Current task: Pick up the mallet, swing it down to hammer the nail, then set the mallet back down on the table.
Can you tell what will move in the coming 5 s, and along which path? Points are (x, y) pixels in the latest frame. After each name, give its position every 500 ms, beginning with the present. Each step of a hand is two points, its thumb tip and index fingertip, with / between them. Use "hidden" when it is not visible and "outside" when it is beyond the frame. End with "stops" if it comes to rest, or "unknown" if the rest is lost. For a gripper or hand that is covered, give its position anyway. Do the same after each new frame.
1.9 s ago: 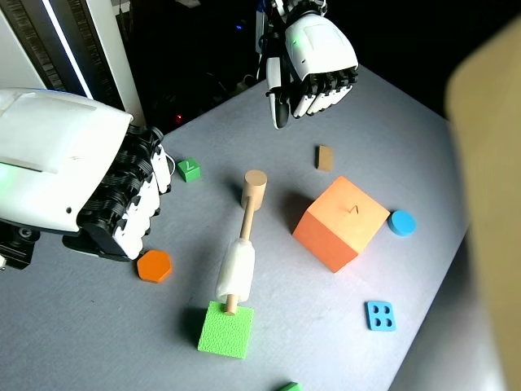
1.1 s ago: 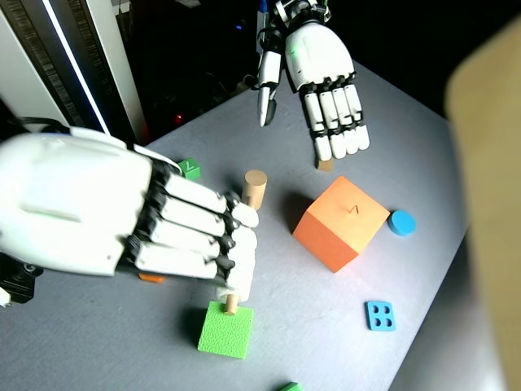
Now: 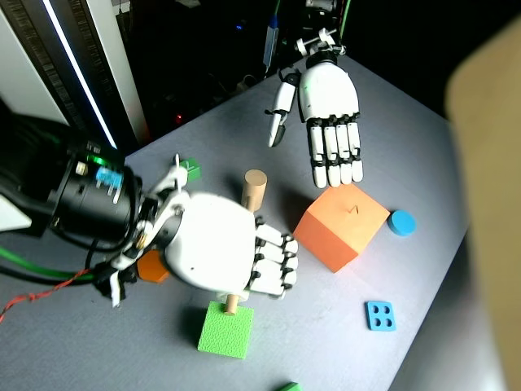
wooden mallet with white grip: (242, 246) (242, 246) (242, 246) (242, 246) (242, 246) (242, 246) (242, 246) (237, 243) (216, 234) (219, 249) (250, 262)
left robot hand: (248, 214)/(295, 244) (253, 231)/(295, 259) (256, 233)/(295, 259) (258, 233)/(295, 257) (257, 232)/(290, 255) (255, 230)/(284, 253) (252, 229)/(268, 245) (244, 227)/(250, 238) (224, 217)/(229, 229) (227, 225)/(234, 242) (257, 236)/(270, 255)
right robot hand: (272, 146)/(321, 187) (276, 152)/(326, 192) (276, 154)/(327, 194) stops

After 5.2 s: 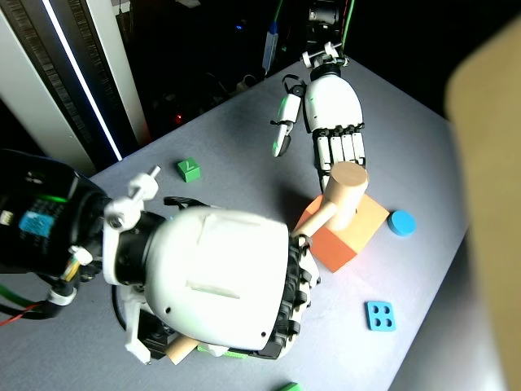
wooden mallet with white grip: (266, 266) (306, 247) (312, 250) (305, 251) (254, 246) (227, 237) (233, 225) (239, 213) (239, 214) (242, 222) (246, 226)
left robot hand: (273, 240)/(289, 259) (310, 226)/(321, 243) (314, 230)/(323, 246) (307, 231)/(317, 247) (259, 225)/(273, 241) (233, 219)/(247, 233) (239, 210)/(249, 222) (243, 202)/(250, 212) (243, 204)/(250, 214) (246, 206)/(264, 219) (249, 200)/(281, 215)
right robot hand: (276, 156)/(329, 195) (277, 156)/(329, 195) (276, 156)/(329, 195) (278, 156)/(329, 195) (278, 156)/(329, 195) (282, 150)/(334, 190) (289, 140)/(344, 182) (293, 130)/(348, 174) (287, 127)/(340, 172) stops

